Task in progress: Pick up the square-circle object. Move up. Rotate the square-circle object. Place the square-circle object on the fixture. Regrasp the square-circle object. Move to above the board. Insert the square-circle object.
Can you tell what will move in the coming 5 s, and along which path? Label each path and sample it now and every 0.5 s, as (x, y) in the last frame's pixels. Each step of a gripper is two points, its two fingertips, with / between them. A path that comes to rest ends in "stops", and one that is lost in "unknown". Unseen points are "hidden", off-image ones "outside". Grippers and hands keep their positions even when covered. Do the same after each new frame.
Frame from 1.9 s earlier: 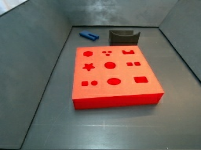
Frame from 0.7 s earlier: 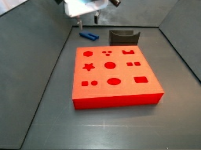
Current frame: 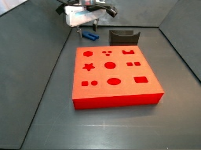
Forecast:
blue square-circle peg: (89, 35) (91, 35) (90, 34) (92, 34) (92, 30) (93, 25) (93, 22) (93, 19) (93, 18) (93, 18) (91, 18)
gripper: (94, 32)/(82, 37) (94, 33)/(82, 38) (91, 33)/(85, 35) (92, 32)/(86, 35) (93, 29)/(87, 31) (93, 23)/(87, 25) (94, 19)/(88, 21) (94, 17)/(88, 19) stops

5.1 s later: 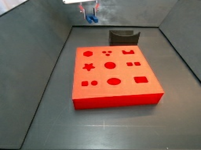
blue square-circle peg: (91, 18) (89, 18) (87, 18) (86, 18) (85, 18) (85, 18) (85, 17) (86, 16) (88, 16) (89, 16) (90, 18)
gripper: (95, 18)/(87, 19) (95, 18)/(87, 19) (94, 19)/(87, 18) (94, 19)/(88, 18) (92, 20)/(89, 18) (91, 20)/(91, 17) (90, 20)/(92, 17) (88, 20)/(93, 17) (87, 20)/(94, 18) stops

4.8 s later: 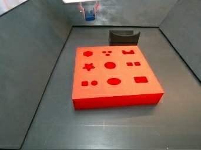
blue square-circle peg: (90, 16) (90, 21) (90, 26) (90, 30) (90, 33) (90, 36) stops
gripper: (87, 19)/(95, 18) (86, 21)/(94, 21) (87, 29)/(94, 28) (87, 33)/(95, 33) (87, 36)/(95, 36) (83, 36)/(100, 35) (83, 28)/(100, 27) (82, 21)/(100, 19) (83, 23)/(99, 20) (84, 24)/(97, 19) (87, 25)/(95, 19)

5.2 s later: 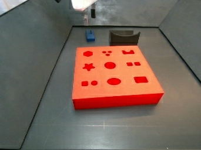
gripper: (88, 25)/(94, 19) (91, 25)/(91, 19) (94, 24)/(88, 19) (97, 24)/(86, 20) (99, 23)/(84, 21) (100, 22)/(82, 22) (99, 22)/(82, 23) (99, 30)/(82, 31) (99, 35)/(83, 35) (99, 38)/(83, 38) (95, 38)/(88, 38)

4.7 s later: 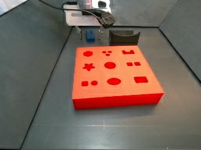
blue square-circle peg: (90, 36) (90, 31) (90, 25) (90, 19) (89, 12) (89, 4) (94, 1) (104, 2) (115, 2) (119, 3) (123, 3)
gripper: (99, 38)/(83, 39) (95, 34)/(87, 34) (95, 29)/(87, 29) (95, 21)/(87, 22) (95, 14)/(87, 14) (95, 4)/(86, 5) (100, 1)/(91, 2) (110, 3)/(100, 4) (120, 3)/(111, 5) (126, 3)/(116, 5) (132, 4)/(122, 5)

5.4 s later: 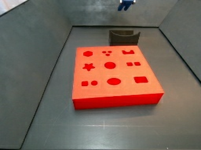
blue square-circle peg: (126, 4) (125, 17) (125, 30) (125, 35) stops
gripper: (133, 4)/(123, 4) (130, 16)/(121, 16) (129, 32)/(121, 32) (129, 36)/(121, 36) (137, 29)/(117, 28) (140, 14)/(119, 14) (145, 1)/(121, 0) (145, 1)/outside (143, 1)/outside (142, 0)/outside outside

